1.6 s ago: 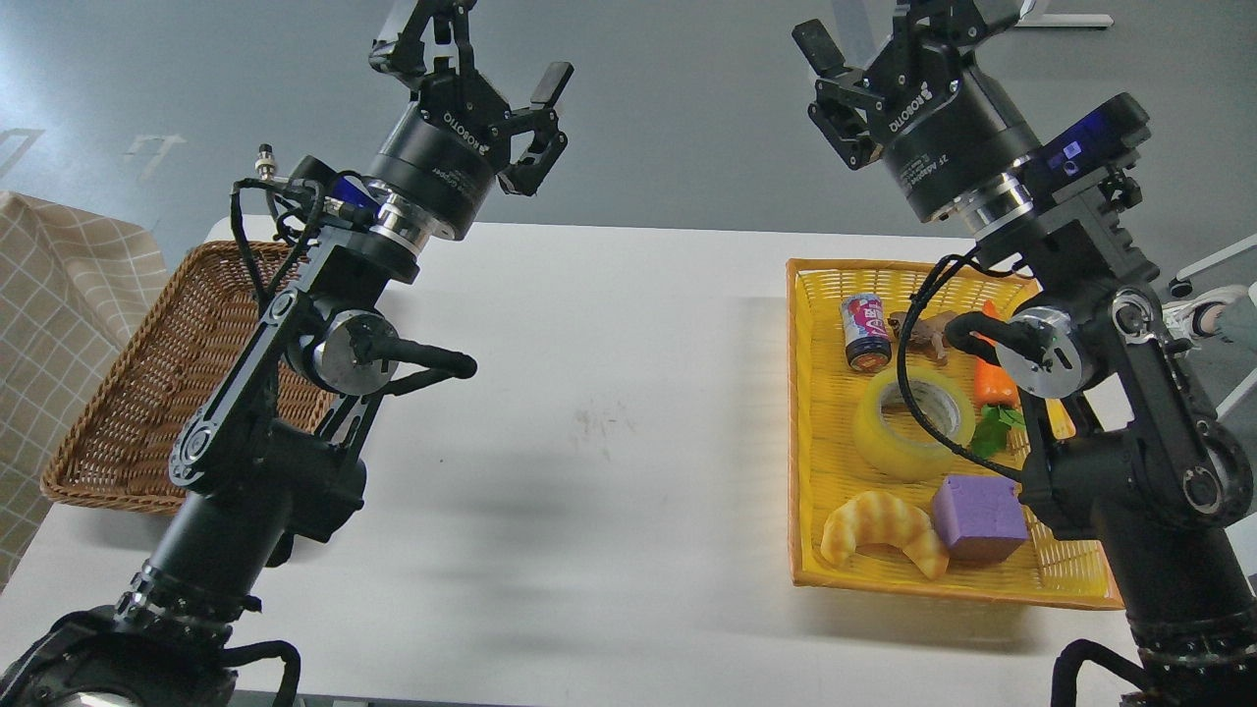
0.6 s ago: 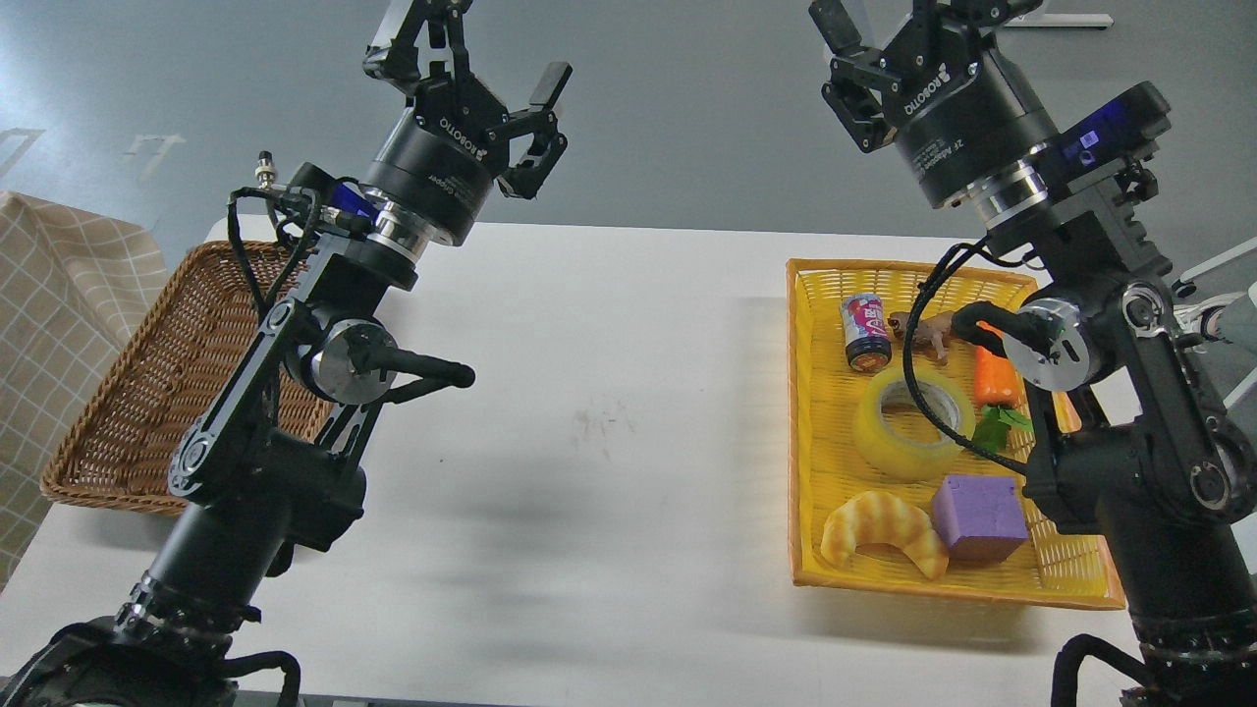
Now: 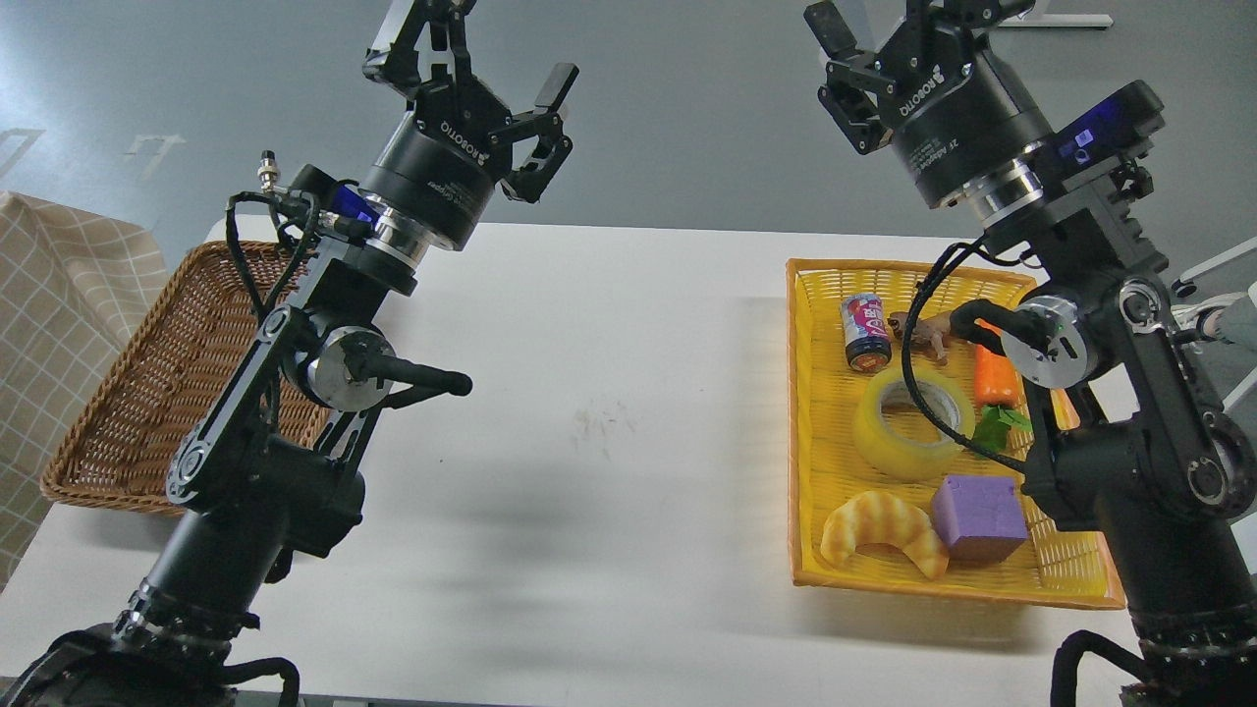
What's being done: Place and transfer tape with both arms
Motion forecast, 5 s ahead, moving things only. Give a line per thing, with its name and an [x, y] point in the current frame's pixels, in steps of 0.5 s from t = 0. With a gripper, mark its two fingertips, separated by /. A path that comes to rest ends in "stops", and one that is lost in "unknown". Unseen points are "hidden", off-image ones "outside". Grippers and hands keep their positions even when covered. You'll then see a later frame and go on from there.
robot's left gripper: outside/[560, 60] outside/[541, 48] outside/[542, 55] outside/[537, 54] outside/[534, 54] outside/[534, 52] outside/[536, 43] outside/[536, 45] outside/[534, 50] outside/[531, 52] outside/[524, 51]
robot's right gripper: outside outside outside outside outside/[852, 64] [903, 210]/[969, 216] [921, 332]/[994, 320] [925, 358]/[998, 347] [913, 393]/[985, 380] [918, 400]/[972, 393] [921, 398]/[954, 394]

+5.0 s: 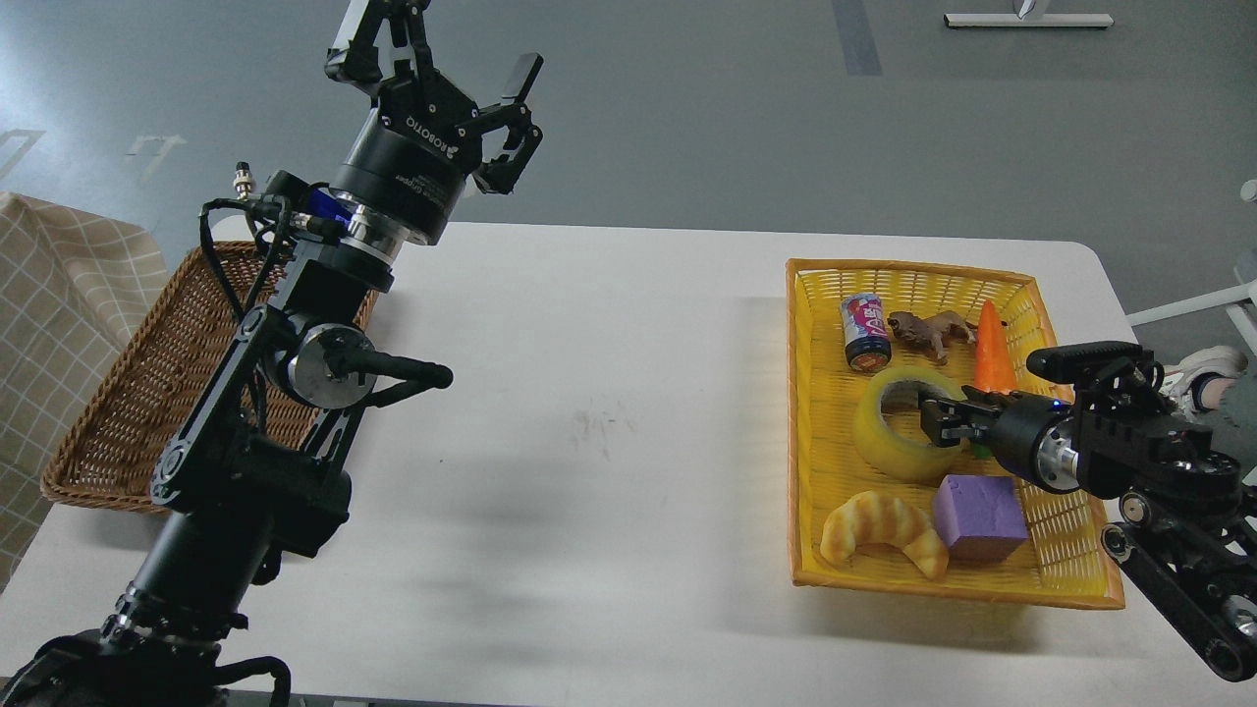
yellow tape roll: [913, 422] [910, 403] [901, 378] [798, 262] [666, 289] [647, 341] [643, 366] [634, 386] [639, 413] stops
robot's left gripper: outside/[524, 51] outside/[514, 55] outside/[512, 67] outside/[515, 69] outside/[505, 64] outside/[492, 62] outside/[488, 61] outside/[480, 58] outside/[475, 59] outside/[453, 46] outside/[455, 23]
robot's right gripper: [921, 398]/[954, 394] [932, 395]/[944, 394] [940, 364]/[951, 364] [861, 219]/[873, 216] [655, 265]/[667, 261] [674, 326]/[685, 322] [669, 348]/[683, 344] [642, 355]/[668, 350] [603, 270]/[675, 262] [670, 0]/[724, 56] outside

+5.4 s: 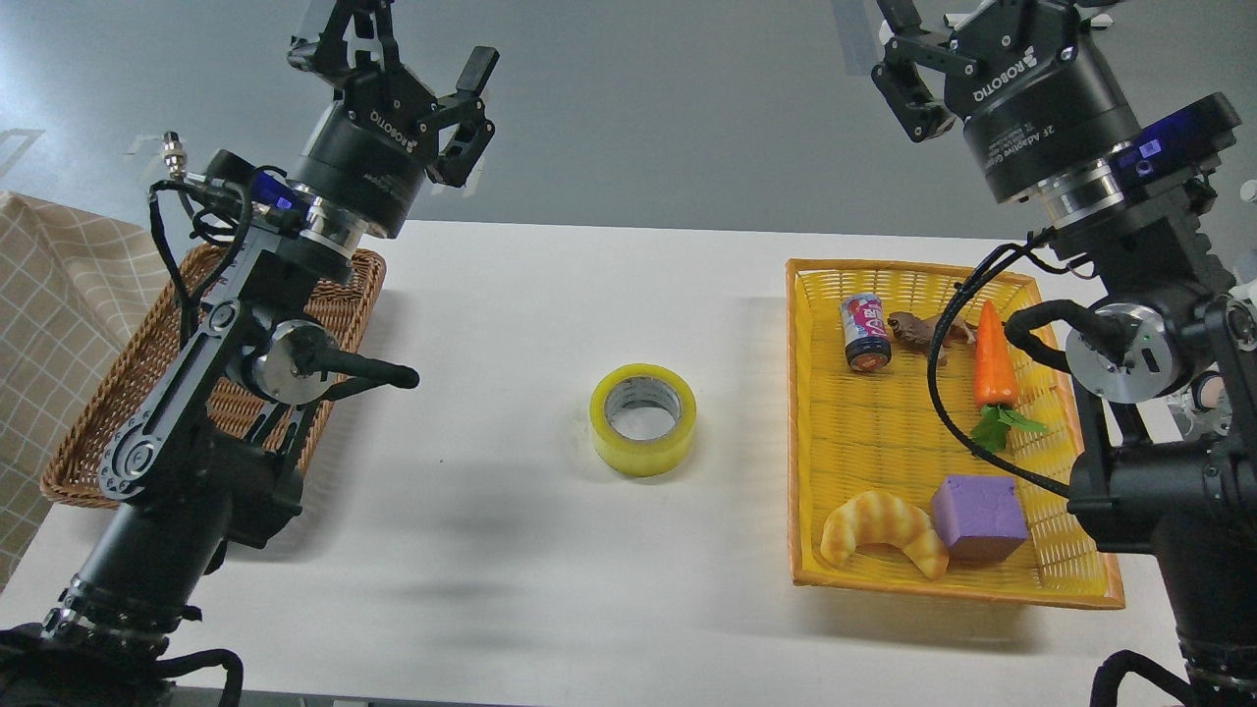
yellow tape roll: [642, 418] [642, 418] [642, 418] [642, 418] [642, 419] [645, 427] [642, 398] [586, 276] [423, 198] [306, 280] [263, 327]
robot's left gripper: outside/[479, 44] [634, 122]/[580, 134] [636, 319]/[576, 284] [656, 383]/[602, 338] [637, 391]/[600, 358] [636, 388]/[635, 387] [636, 369]/[636, 369] [560, 219]/[560, 219] [389, 159]/[389, 159] [257, 226]/[257, 226] [204, 294]/[203, 294]
robot's right gripper: outside outside outside outside outside outside outside outside outside/[908, 6] outside/[896, 33] outside/[893, 46]

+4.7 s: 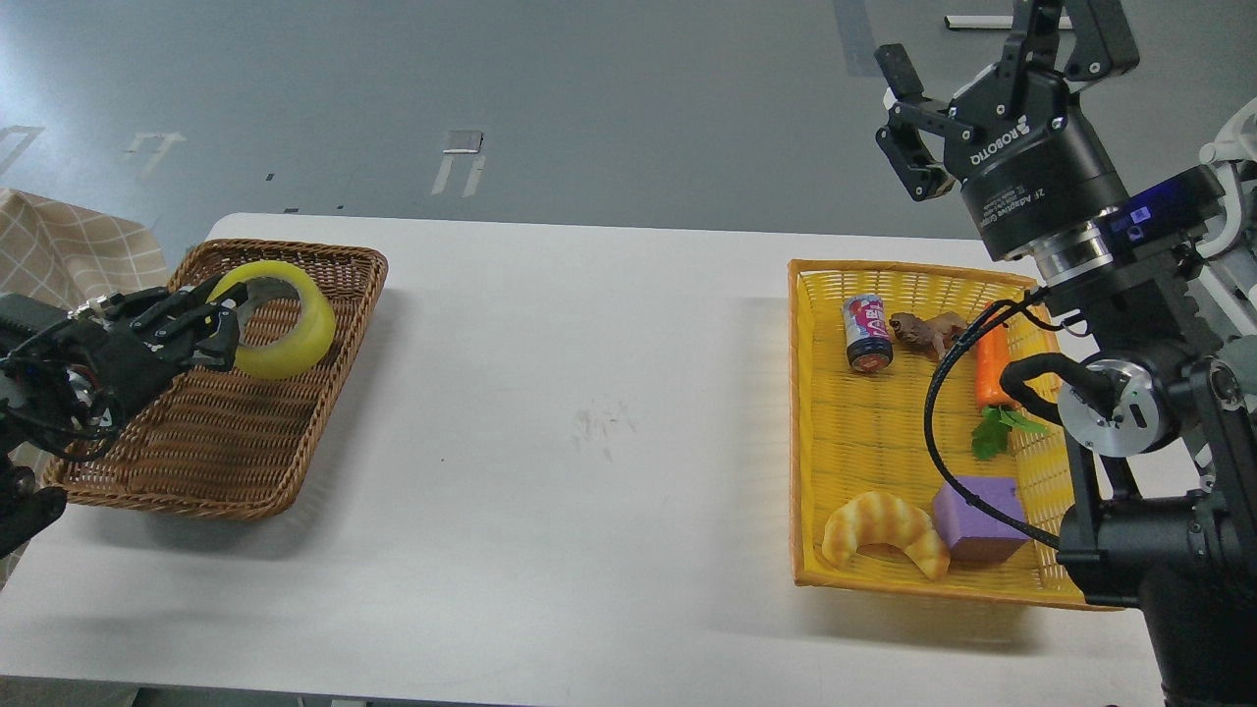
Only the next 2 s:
yellow tape roll: [271, 318] [258, 334] [261, 353] stops
robot's left gripper: [236, 283]/[236, 283] [219, 306]/[209, 303] [228, 315]/[152, 301] [201, 258]/[124, 260] [258, 50]/[230, 102]

